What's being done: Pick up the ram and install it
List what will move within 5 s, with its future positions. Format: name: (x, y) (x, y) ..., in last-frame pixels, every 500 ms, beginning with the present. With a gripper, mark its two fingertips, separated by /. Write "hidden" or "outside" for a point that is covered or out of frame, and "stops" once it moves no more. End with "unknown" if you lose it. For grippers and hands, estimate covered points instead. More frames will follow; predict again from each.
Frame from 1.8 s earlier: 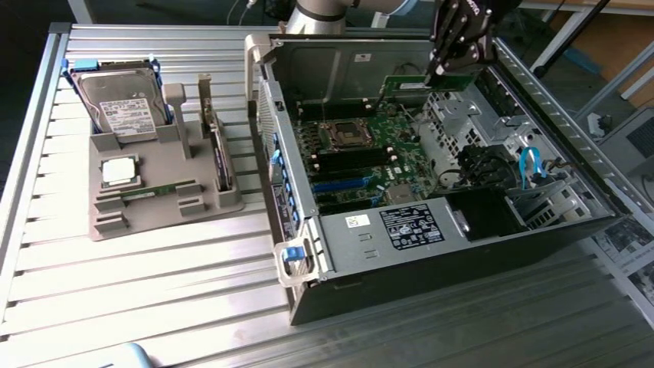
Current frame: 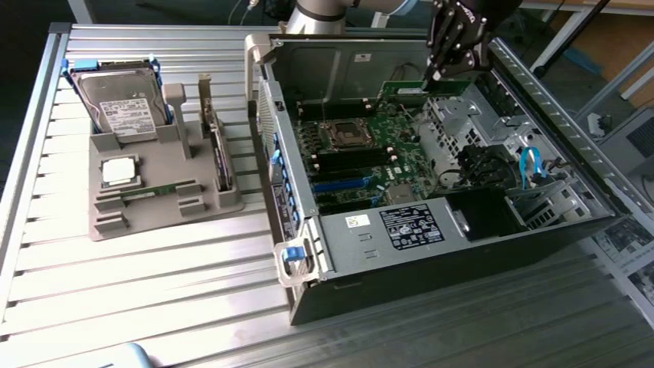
green RAM stick: (425, 88) (425, 89) (424, 90) (423, 92) (422, 93) (422, 95) (421, 96) (420, 97) (420, 98) stops
gripper: (428, 83)/(429, 85) (428, 85)/(428, 87) (427, 86)/(428, 88) (426, 87)/(427, 89) (426, 88)/(427, 90) (425, 89)/(426, 91) (425, 91)/(425, 93) (424, 92)/(425, 94) (423, 93)/(424, 95) stops

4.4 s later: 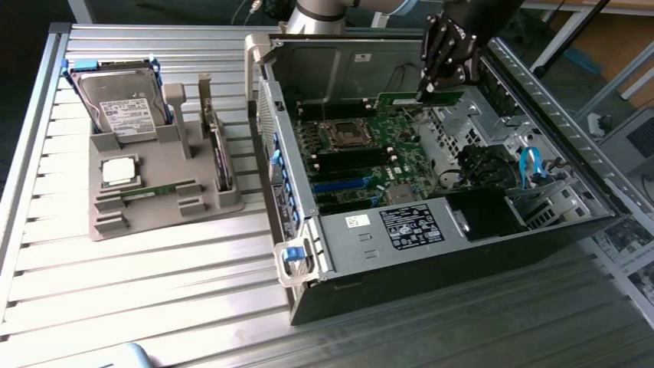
green RAM stick: (419, 99) (417, 101) (417, 103) (415, 105) (415, 106) (414, 107) (413, 108) (413, 110) stops
gripper: (423, 95)/(423, 97) (422, 96)/(422, 98) (421, 98)/(422, 100) (420, 100)/(421, 101) (419, 101)/(420, 103) (419, 102)/(420, 104) (418, 104)/(419, 106) (417, 105)/(418, 107) stops

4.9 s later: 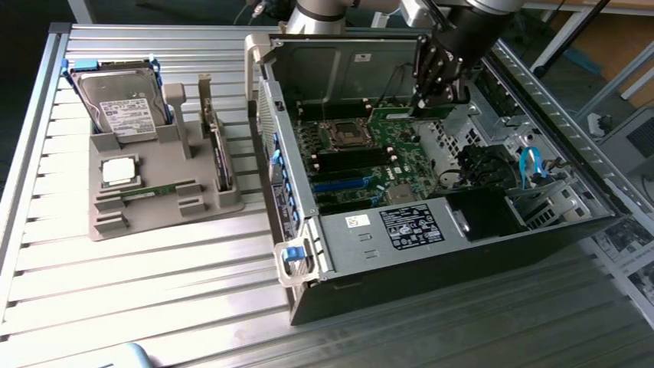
green RAM stick: (411, 113) (410, 115) (409, 117) (408, 119) (407, 120) (406, 121) (406, 123) (404, 124) (403, 125) stops
gripper: (415, 110)/(416, 111) (414, 111)/(415, 113) (414, 112)/(414, 114) (413, 114)/(414, 116) (412, 115)/(413, 117) (411, 118)/(412, 119) (410, 119)/(411, 121) (410, 121)/(410, 123) (409, 123)/(409, 124) stops

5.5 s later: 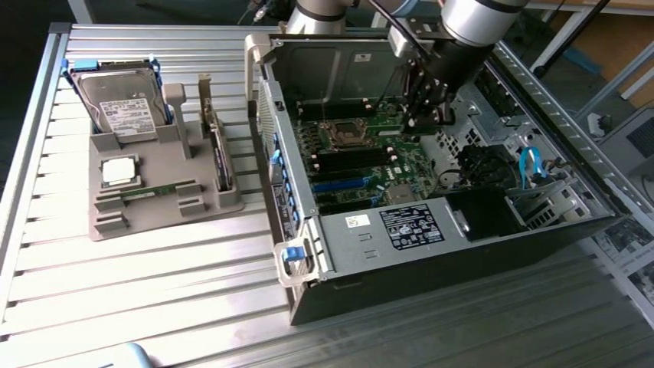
green RAM stick: (401, 131) (400, 132) (400, 134) (398, 135) (397, 136) (397, 138) (396, 140) (395, 141) (394, 143) stops
gripper: (406, 127)/(407, 129) (406, 128)/(406, 130) (405, 130)/(406, 132) (404, 132)/(405, 134) (403, 134)/(404, 135) (402, 135)/(403, 137) (402, 137)/(402, 139) (401, 139)/(401, 140) stops

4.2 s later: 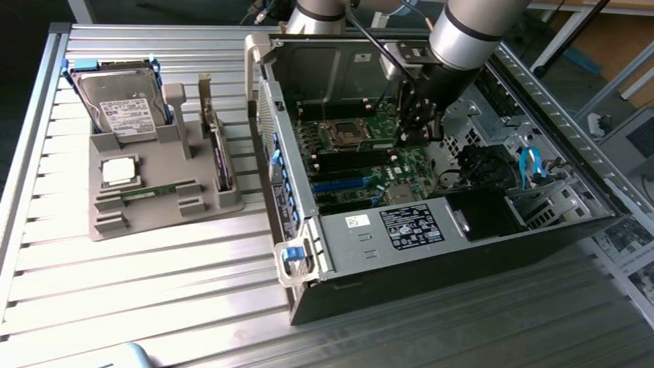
green RAM stick: (393, 144) (393, 146) (392, 147) (392, 148) (391, 150) (390, 152) (389, 153) (389, 154) stops
gripper: (400, 141)/(400, 142) (399, 142)/(400, 144) (398, 143)/(399, 145) (398, 145)/(398, 147) (397, 146)/(397, 148) (396, 148)/(396, 150) (395, 151)/(395, 152) (393, 153)/(394, 155) (392, 155)/(393, 156) stops

